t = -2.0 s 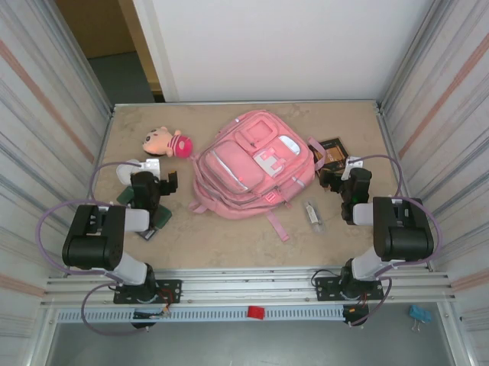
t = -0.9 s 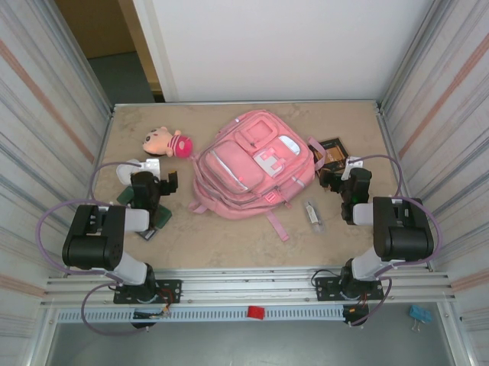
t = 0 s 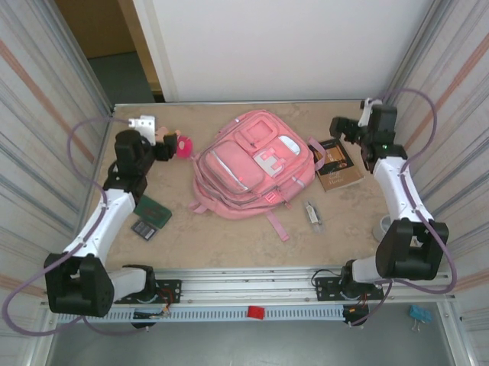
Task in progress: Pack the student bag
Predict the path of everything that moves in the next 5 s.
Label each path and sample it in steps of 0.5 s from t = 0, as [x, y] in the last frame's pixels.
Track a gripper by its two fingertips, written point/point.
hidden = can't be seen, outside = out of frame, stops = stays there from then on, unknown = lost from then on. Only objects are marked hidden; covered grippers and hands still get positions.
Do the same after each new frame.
pink backpack: [253, 165] [253, 165] [254, 166] [243, 173] [236, 177] [235, 178] stops
plush doll in pink striped outfit: [167, 143] [167, 143] [167, 143] [164, 144] [156, 147] stops
robot's left gripper: [147, 130]/[169, 132] [192, 137]/[208, 139] [208, 147]/[218, 148] [205, 182]/[214, 183] [198, 178]/[220, 182] [233, 174]/[240, 195] [251, 177]/[252, 202] [250, 183]/[251, 202] [244, 176]/[244, 177] [227, 165]/[228, 166] [225, 165]/[225, 166]
robot's right gripper: [337, 123]/[363, 128] [277, 178]/[300, 188] [263, 193]/[280, 204] [269, 180]/[284, 191] [268, 167]/[285, 178] [284, 179]/[303, 188] [287, 183]/[306, 191] [286, 183]/[305, 192] [293, 177]/[309, 186] [289, 170]/[301, 171] [282, 164]/[287, 165]

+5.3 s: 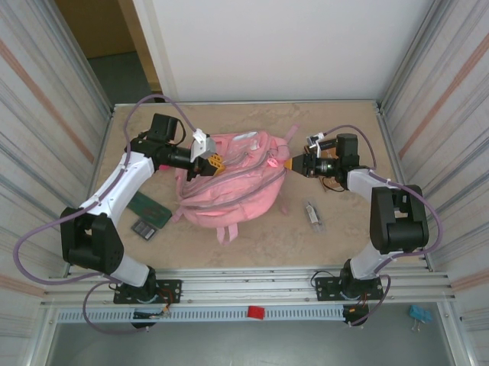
pink backpack: [231, 178] [231, 176] [232, 174] [232, 173] [231, 171] stops
robot's left gripper: [224, 164]/[224, 165] [223, 159]/[223, 160] [224, 156]/[224, 157] [222, 152]/[222, 153] [222, 150]/[222, 151] [220, 150]/[221, 151] [219, 150]/[220, 151] stops
robot's right gripper: [285, 164]/[287, 166] [286, 167]/[286, 168] [285, 169]/[286, 169] [281, 171]/[283, 173] [282, 172]/[283, 174] [284, 175]/[285, 175] [284, 169]/[291, 172] [276, 170]/[285, 165] [282, 165]/[283, 165] [280, 168]/[286, 164] [279, 162]/[279, 161]

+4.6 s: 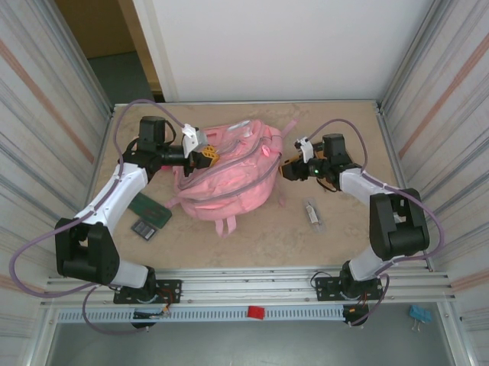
robot's left gripper: [217, 152]/[218, 153] [217, 152]/[217, 153] [219, 149]/[220, 150] [223, 145]/[223, 146] [230, 143]/[231, 144] [238, 157]/[239, 158] [236, 157]/[236, 158] [231, 153]/[237, 164] [234, 196]/[245, 203] [236, 190]/[248, 194] [240, 188]/[242, 189]
robot's right gripper: [279, 168]/[285, 163] [280, 162]/[280, 161] [279, 167]/[279, 166] [271, 176]/[271, 176] [256, 188]/[256, 188] [250, 182]/[260, 187] [259, 175]/[270, 188] [254, 171]/[255, 172] [249, 172]/[250, 173] [246, 172]/[247, 172] [245, 173]/[246, 174]

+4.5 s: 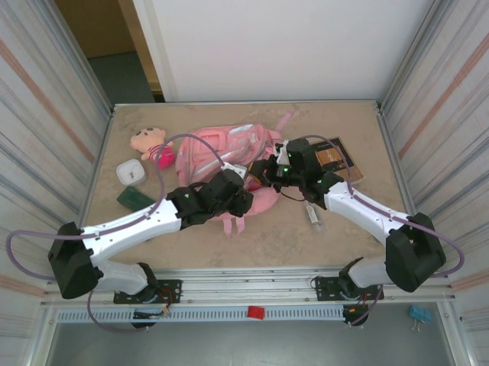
pink backpack: [230, 172] [231, 171] [231, 171] [232, 171] [234, 169] [238, 167] [247, 172] [250, 185] [242, 180] [235, 167] [234, 160]
robot's left gripper: [236, 190]/[248, 194] [240, 188]/[242, 189] [234, 191]/[234, 191] [230, 190]/[231, 190] [226, 193]/[227, 193] [221, 191]/[222, 191] [207, 189]/[207, 189] [195, 176]/[196, 176] [177, 159]/[190, 158] [172, 166]/[186, 163] [178, 183]/[191, 179]
robot's right gripper: [246, 172]/[247, 172] [245, 173]/[246, 174] [250, 171]/[251, 172] [250, 164]/[255, 172] [254, 170]/[254, 171] [251, 166]/[256, 174] [260, 155]/[260, 156] [266, 145]/[266, 145] [252, 141]/[253, 141] [238, 145]/[243, 151] [259, 187]/[274, 196]

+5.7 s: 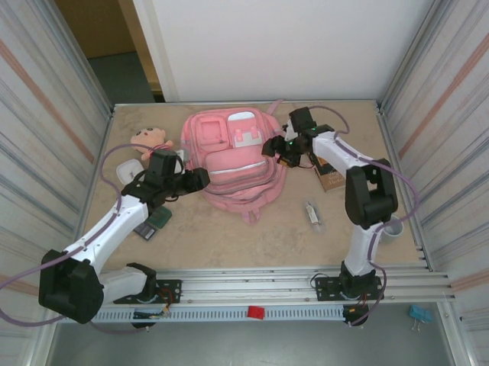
brown and black book: [335, 164] [335, 164] [335, 164] [332, 167] [328, 173] [327, 174] [325, 175] [323, 176] [322, 177] [321, 178] [321, 181]
robot's left gripper: [194, 178]/[206, 174] [194, 177]/[206, 173] [196, 174]/[208, 170] [199, 177]/[211, 174] [215, 176]/[228, 174] [219, 174]/[231, 172] [240, 169]/[252, 167] [283, 175]/[293, 174] [301, 188]/[311, 187] [301, 187]/[311, 186] [300, 186]/[310, 182]
robot's right gripper: [263, 154]/[277, 161] [246, 173]/[260, 178] [312, 148]/[327, 156] [315, 164]/[328, 173] [314, 165]/[332, 176] [331, 159]/[351, 168] [326, 176]/[344, 186] [331, 175]/[347, 185] [331, 186]/[343, 193] [333, 192]/[339, 196] [330, 198]/[335, 203]

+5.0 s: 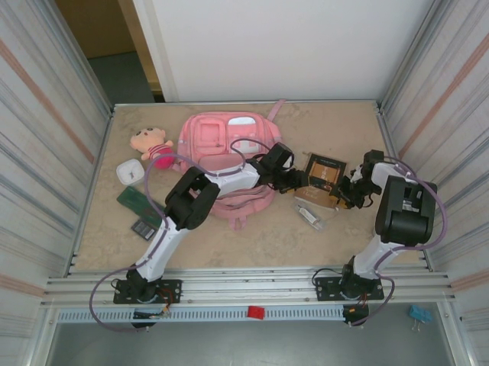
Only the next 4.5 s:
brown and black book: [321, 181] [328, 181] [328, 182] [326, 182] [324, 179] [316, 149] [314, 122] [308, 126] [299, 135] [260, 191]
robot's left gripper: [300, 186]/[310, 183] [308, 175]/[316, 172] [308, 175]/[317, 172] [302, 182]/[311, 180] [303, 184]/[306, 184] [299, 155]/[301, 156] [288, 142]/[290, 143] [278, 144]/[279, 144] [254, 146]/[266, 155] [225, 163]/[237, 193]
robot's right gripper: [330, 197]/[335, 202] [327, 201]/[332, 206] [325, 201]/[329, 206] [324, 200]/[328, 205] [324, 198]/[329, 203] [336, 150]/[353, 163] [317, 143]/[323, 151] [309, 143]/[310, 142] [303, 150]/[305, 149] [276, 202]/[277, 198]

